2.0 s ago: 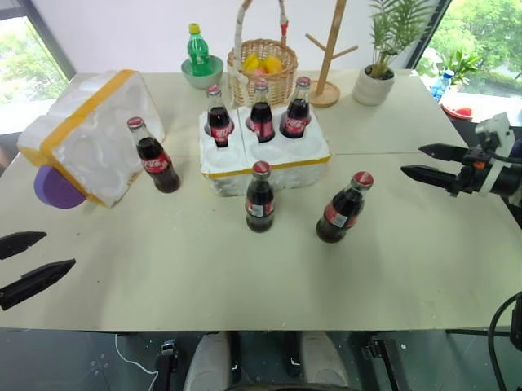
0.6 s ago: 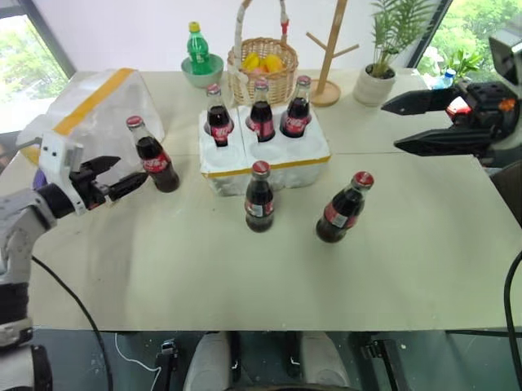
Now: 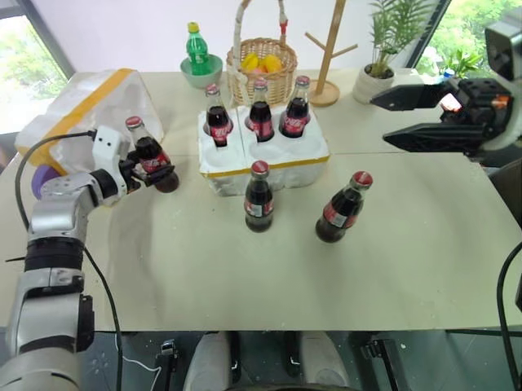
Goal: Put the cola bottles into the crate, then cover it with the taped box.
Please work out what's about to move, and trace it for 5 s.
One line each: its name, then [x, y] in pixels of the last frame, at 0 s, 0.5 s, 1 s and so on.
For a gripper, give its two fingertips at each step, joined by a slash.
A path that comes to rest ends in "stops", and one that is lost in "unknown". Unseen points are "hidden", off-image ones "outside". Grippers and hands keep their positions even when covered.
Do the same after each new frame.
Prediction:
glass cola bottle: [155, 159] [144, 173] [203, 95] [261, 111] [274, 138] stops
glass cola bottle: [259, 200] [259, 200] [263, 199] [263, 199] [263, 199] [263, 198] [265, 196] [259, 195] [246, 169] [234, 142] [231, 141]
glass cola bottle: [343, 211] [343, 211] [347, 211] [349, 211] [350, 210] [347, 210] [349, 210] [350, 210] stops
white foam box with yellow tape: [91, 136] [91, 136] [93, 134] [95, 130] [96, 129] [92, 131] [95, 131] [98, 130] stops
left gripper: [150, 152]/[175, 167] [147, 170]/[166, 185] [211, 98]/[231, 117] [263, 104]/[279, 124] [270, 113]/[281, 143] [252, 125]/[261, 158] [263, 155]/[273, 186] [263, 178]/[274, 207] [250, 158]/[263, 182] [237, 137]/[252, 157] [224, 126]/[236, 150]
right gripper: [369, 101]/[382, 138] [369, 109]/[376, 143] [371, 109]/[372, 143] [382, 112]/[377, 146] [386, 110]/[377, 141] [379, 116]/[374, 148] [373, 124]/[369, 158] [369, 130]/[366, 165] [366, 130]/[364, 165] [363, 129]/[361, 165] [383, 102]/[377, 136]

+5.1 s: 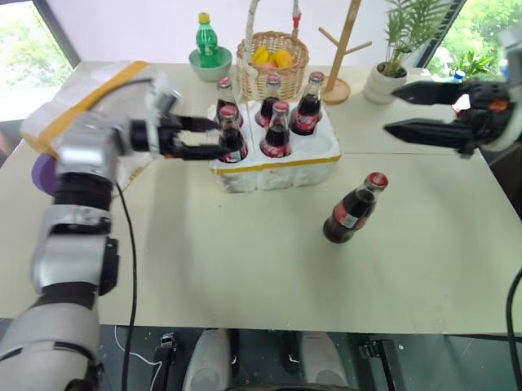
glass cola bottle: [353, 211] [352, 211] [348, 209] [350, 152] [349, 98] [331, 113] [312, 129] [311, 136] stops
white foam box with yellow tape: [99, 129] [100, 130] [100, 133] [97, 134] [93, 134] [92, 134] [92, 134] [95, 133] [98, 131] [124, 109] [238, 4]
left gripper: [221, 125]/[232, 152] [195, 125]/[192, 162] [217, 162]/[212, 203] [214, 153]/[213, 193] [194, 148]/[200, 186] [113, 166]/[129, 197] [32, 184]/[58, 208] [11, 179]/[24, 196] [37, 170]/[47, 184] [75, 141]/[81, 154] [157, 37]/[161, 49]
right gripper: [391, 93]/[383, 127] [418, 160]/[401, 186] [369, 205]/[344, 224] [347, 147]/[323, 164] [337, 89]/[314, 106] [344, 97]/[329, 120] [351, 104]/[343, 134] [348, 115]/[348, 149] [358, 118]/[352, 151] [370, 123]/[359, 155] [396, 135]/[381, 164]

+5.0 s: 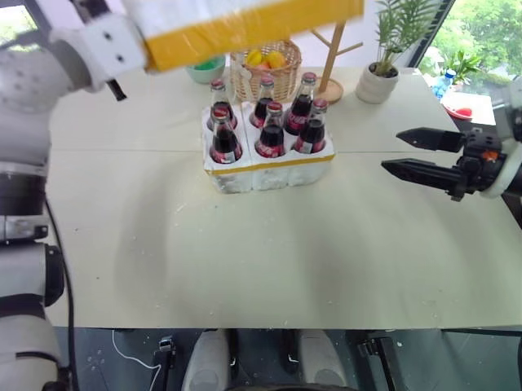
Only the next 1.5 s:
white foam box with yellow tape: [238, 4] [258, 53] [267, 86] [269, 113]
left gripper: [157, 37]/[161, 49] [153, 78]/[166, 94] [133, 107]/[156, 128] [113, 138]/[139, 158]

